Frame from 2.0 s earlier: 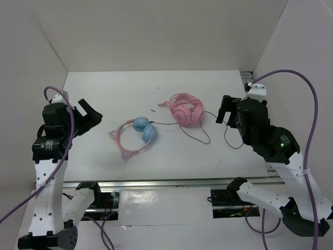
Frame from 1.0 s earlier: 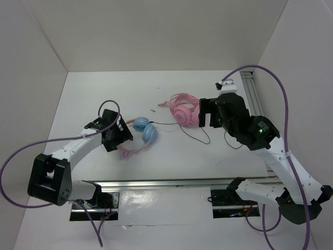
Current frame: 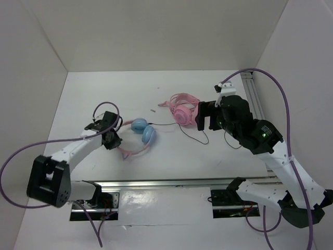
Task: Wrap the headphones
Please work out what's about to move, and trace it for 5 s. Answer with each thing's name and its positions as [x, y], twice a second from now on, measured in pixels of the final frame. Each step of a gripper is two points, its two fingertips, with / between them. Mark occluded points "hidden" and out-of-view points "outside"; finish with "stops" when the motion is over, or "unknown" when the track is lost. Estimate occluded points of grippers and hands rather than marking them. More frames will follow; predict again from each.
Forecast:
blue and pink cat-ear headphones: [134, 137] [128, 105] [124, 93] [122, 95] [122, 94] [125, 94] [125, 93] [134, 90] [139, 87] [135, 87] [129, 90]
black headphone cable: [202, 130] [192, 122] [186, 120] [183, 123] [183, 123] [183, 122] [182, 121] [180, 121] [176, 122] [173, 124] [167, 131]
robot's left gripper: [115, 146]/[118, 145] [101, 109]/[104, 108] [96, 95]/[99, 94] [93, 99]/[96, 98] [93, 99]/[97, 98] [98, 100]/[101, 99] [102, 104]/[104, 103] [121, 107]/[122, 105] [130, 106]/[131, 103] [123, 102]/[124, 100] [114, 102]/[116, 100]
robot's right gripper: [196, 118]/[216, 114] [182, 129]/[196, 118] [164, 121]/[175, 109] [166, 111]/[170, 107] [161, 114]/[168, 107] [163, 114]/[164, 112] [166, 110]/[166, 110] [163, 114]/[163, 114] [152, 114]/[152, 114] [148, 117]/[148, 117] [137, 130]/[137, 130]

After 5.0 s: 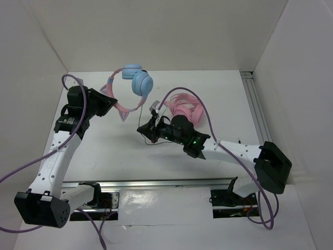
blue and pink cat-ear headphones: [129, 90] [132, 96] [128, 94] [121, 91] [116, 87] [118, 88] [124, 87] [119, 87] [131, 99] [146, 114] [153, 125]
black headphone cable: [168, 130] [162, 135] [159, 138] [155, 140] [152, 142] [154, 142] [150, 144] [144, 142] [146, 145] [157, 145] [165, 146]
robot's left gripper: [114, 102]/[116, 99] [117, 108]/[119, 106] [113, 107]/[115, 106] [101, 105]/[103, 103] [96, 102]/[98, 100] [103, 103]/[105, 101] [112, 102]/[113, 99] [103, 103]/[104, 101] [108, 111]/[110, 110] [123, 116]/[126, 115] [134, 119]/[137, 119]
robot's right gripper: [137, 129]/[137, 129] [130, 135]/[130, 135] [123, 143]/[123, 140] [123, 148]/[123, 144] [125, 143]/[125, 143] [130, 143]/[130, 143] [127, 160]/[127, 160] [107, 155]/[107, 155] [113, 141]/[113, 141] [131, 126]/[131, 126] [149, 117]/[149, 117]

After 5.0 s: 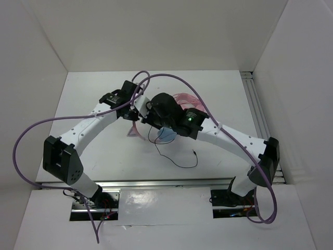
blue and pink cat-ear headphones: [153, 125] [153, 128] [150, 142] [153, 158] [153, 152] [154, 135] [156, 110] [151, 98] [147, 84] [133, 68] [118, 59]
black headphone cable: [164, 146] [165, 146] [170, 145] [175, 147] [175, 143] [171, 137] [162, 133] [159, 128] [159, 114] [151, 107] [137, 101]
robot's left gripper: [134, 118]/[137, 119] [134, 119]/[137, 120] [134, 128]/[137, 130] [141, 138]/[143, 141] [139, 132]/[141, 135] [135, 113]/[137, 115] [130, 95]/[133, 96] [124, 89]/[127, 89] [121, 81]/[124, 81] [109, 72]/[112, 71] [93, 64]/[96, 63]
robot's right gripper: [148, 117]/[148, 117] [158, 110]/[158, 110] [169, 100]/[169, 100] [173, 95]/[173, 95] [169, 95]/[169, 95] [151, 107]/[151, 107] [132, 112]/[132, 111] [131, 116]/[131, 115] [132, 121]/[132, 119] [132, 125]/[133, 125] [130, 149]/[130, 149]

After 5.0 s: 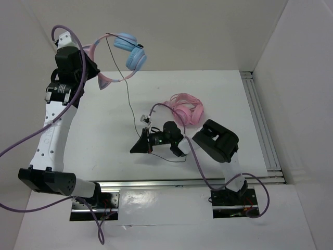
blue and pink cat-ear headphones: [118, 59] [107, 75] [116, 98] [117, 99] [115, 96] [117, 100] [136, 120] [151, 137] [148, 140] [141, 137] [137, 133]
black headphone cable: [136, 101] [121, 106] [131, 112] [132, 114] [130, 115] [131, 116] [144, 123] [159, 130] [156, 127] [153, 123] [150, 120]
robot's left gripper: [93, 65]/[95, 64] [84, 82]/[87, 81] [93, 103]/[95, 102] [104, 102]/[106, 102] [93, 104]/[95, 103] [90, 109]/[92, 107] [115, 110]/[118, 110] [136, 118]/[138, 120] [129, 123]/[132, 125] [122, 121]/[124, 123] [110, 111]/[113, 113]
robot's right gripper: [130, 151]/[130, 151] [127, 153]/[127, 153] [139, 127]/[139, 127] [139, 122]/[139, 122] [130, 135]/[130, 135] [127, 137]/[127, 137] [141, 110]/[141, 110] [166, 90]/[166, 90] [173, 87]/[173, 87] [176, 83]/[176, 83] [173, 86]/[173, 86]

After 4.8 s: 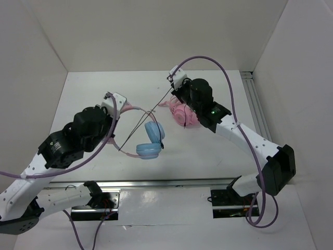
blue and pink cat-ear headphones: [137, 133] [137, 133] [137, 132] [133, 128] [136, 118] [156, 93] [156, 86] [148, 82] [143, 82] [140, 83] [138, 83]
black headphone cable: [151, 120] [149, 120] [147, 120] [144, 116] [143, 109] [159, 91] [158, 84] [152, 80] [146, 79] [143, 82] [141, 83]
robot's left gripper: [114, 116]/[117, 117] [114, 114]/[117, 116] [118, 117]/[121, 119] [109, 112]/[112, 113] [111, 103]/[114, 104] [129, 78]/[133, 79] [127, 76]/[131, 76] [119, 75]/[122, 75] [111, 74]/[115, 74] [111, 76]/[115, 76] [103, 77]/[107, 77]
robot's right gripper: [176, 84]/[176, 84] [172, 84]/[172, 84] [171, 80]/[171, 80] [174, 82]/[174, 82] [160, 90]/[160, 90] [137, 108]/[137, 108] [136, 117]/[136, 117] [136, 121]/[137, 118] [137, 127]/[138, 123] [136, 130]/[139, 125] [140, 128]/[140, 128]

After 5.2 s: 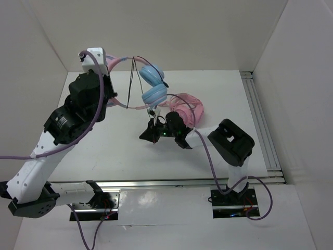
blue and pink cat-ear headphones: [136, 82] [140, 84] [141, 100] [143, 116] [147, 139] [149, 150] [148, 144] [148, 138] [144, 134] [142, 132] [137, 125]
black headphone cable: [139, 84] [135, 90] [138, 102] [144, 115] [148, 138] [149, 148] [148, 141] [148, 136] [147, 132] [144, 129] [140, 122]
robot's left gripper: [105, 76]/[108, 76] [110, 84]/[113, 83] [114, 99]/[117, 99] [123, 104]/[125, 105] [138, 121]/[140, 123] [142, 127]/[144, 129] [138, 124]/[140, 126] [134, 120]/[136, 122] [131, 118]/[133, 120] [127, 117]/[130, 118] [122, 112]/[124, 112]
robot's right gripper: [139, 137]/[139, 137] [129, 153]/[129, 153] [139, 149]/[139, 149] [146, 143]/[146, 143] [159, 130]/[159, 130] [171, 123]/[171, 123] [177, 117]/[178, 116] [176, 118]/[177, 117] [174, 120]/[178, 116] [173, 122]/[181, 114] [175, 121]/[186, 111]

